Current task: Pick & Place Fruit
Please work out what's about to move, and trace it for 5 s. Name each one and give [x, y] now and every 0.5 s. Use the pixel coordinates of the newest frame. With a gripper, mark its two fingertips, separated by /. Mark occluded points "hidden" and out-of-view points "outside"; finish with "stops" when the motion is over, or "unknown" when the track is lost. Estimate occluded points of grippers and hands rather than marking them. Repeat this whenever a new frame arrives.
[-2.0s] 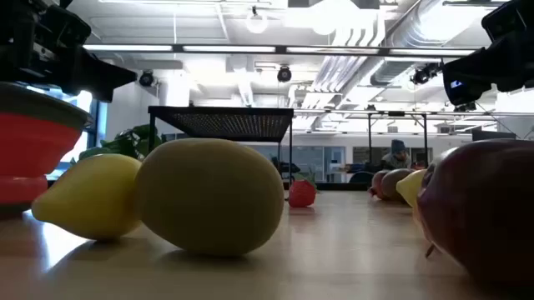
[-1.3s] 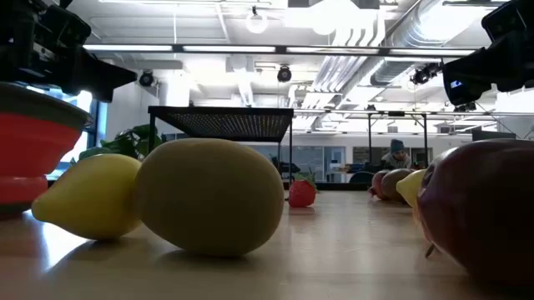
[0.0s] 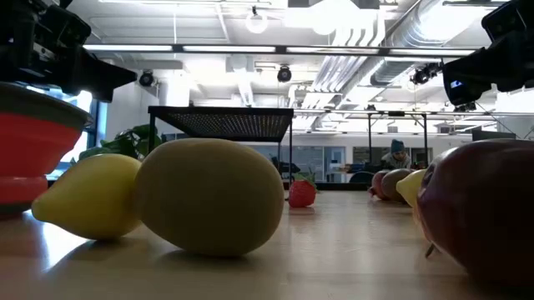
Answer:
robot's right gripper: [445, 72]/[444, 72] [445, 72]/[444, 72] [445, 72]/[444, 72] [445, 72]/[445, 72] [445, 72]/[444, 72] [445, 72]/[445, 72] [441, 54]/[441, 54] [433, 57]/[433, 57] stops

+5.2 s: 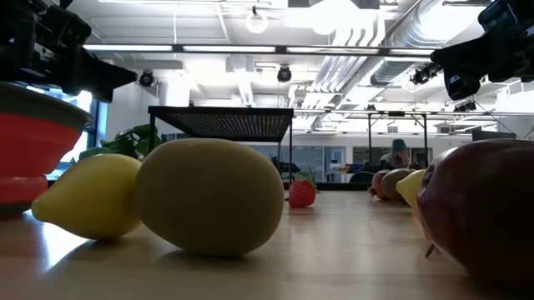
robot's left gripper: [134, 80]/[134, 80] [134, 80]/[134, 80] [134, 80]/[134, 80] [134, 80]/[134, 80] [130, 67]/[130, 67] [138, 66]/[138, 66] [134, 55]/[134, 55] [31, 61]/[31, 61] outside outside outside
robot's right gripper: [433, 56]/[433, 56] [432, 54]/[432, 54] [417, 72]/[417, 72] [399, 74]/[399, 74] [385, 72]/[385, 72] [377, 67]/[377, 67] [373, 73]/[373, 73] stops

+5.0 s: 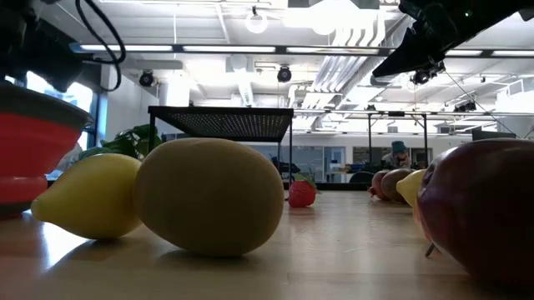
red collapsible colander: [30, 145] [29, 143] [26, 138] [28, 85] [70, 7] [114, 6] [158, 5] [188, 17] [207, 23] [226, 19] [236, 25]
robot's left gripper: outside outside outside outside outside outside outside [149, 9]/[150, 8] [173, 16]/[174, 16] [185, 10]/[186, 10] [196, 18]/[197, 18]
robot's right gripper: [372, 75]/[372, 75] [372, 75]/[372, 75] [372, 75]/[372, 75] [372, 75]/[372, 75] [368, 68]/[368, 68] [352, 9]/[352, 9] outside outside outside outside outside/[284, 4]

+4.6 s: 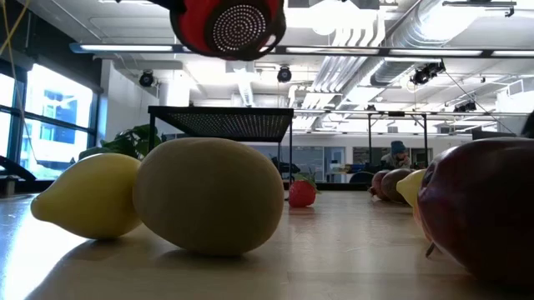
red collapsible colander: [228, 20] [238, 27] [243, 25] [247, 23] [248, 19] [249, 22] [253, 21] [247, 32] [239, 53] [252, 65] [245, 73]
robot's left gripper: [187, 13]/[188, 13] [195, 18]/[196, 17] [200, 17]/[202, 16] [208, 11]/[213, 8] outside outside outside outside outside outside outside
robot's right gripper: outside outside/[284, 4] [285, 5]/[287, 7] [291, 7]/[291, 8] [290, 5]/[291, 6] [290, 8]/[290, 8] [293, 9]/[293, 9] [280, 16]/[280, 17] [270, 46]/[270, 46] [281, 64]/[281, 64] [275, 79]/[275, 80]

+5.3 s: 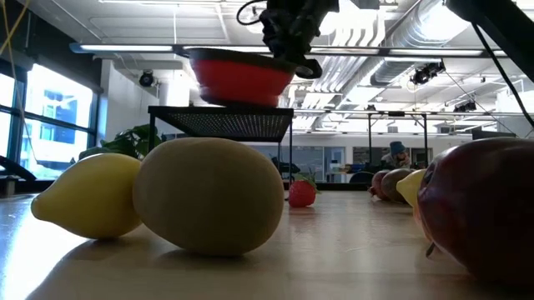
robot's left gripper: outside outside outside outside outside [177, 16]/[177, 15] [168, 9]/[168, 9] [161, 1]/[161, 1] outside outside [171, 24]/[171, 24]
robot's right gripper: [272, 79]/[272, 80] [265, 82]/[266, 84] [260, 81]/[267, 88] [270, 51]/[275, 59] [287, 40]/[287, 42] [290, 18]/[290, 18] [322, 5]/[322, 5] outside [356, 34]/[356, 34] [356, 47]/[356, 47] [356, 46]/[356, 46]

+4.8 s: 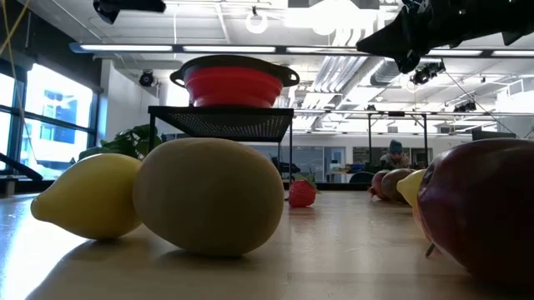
robot's left gripper: [166, 9]/[166, 9] [195, 35]/[195, 35] [212, 59]/[212, 59] [216, 67]/[216, 67] [216, 67]/[216, 67] [225, 82]/[225, 82] [226, 86]/[226, 86] [228, 94]/[228, 94] [228, 95]/[228, 95] [235, 77]/[235, 77] [244, 75]/[244, 75]

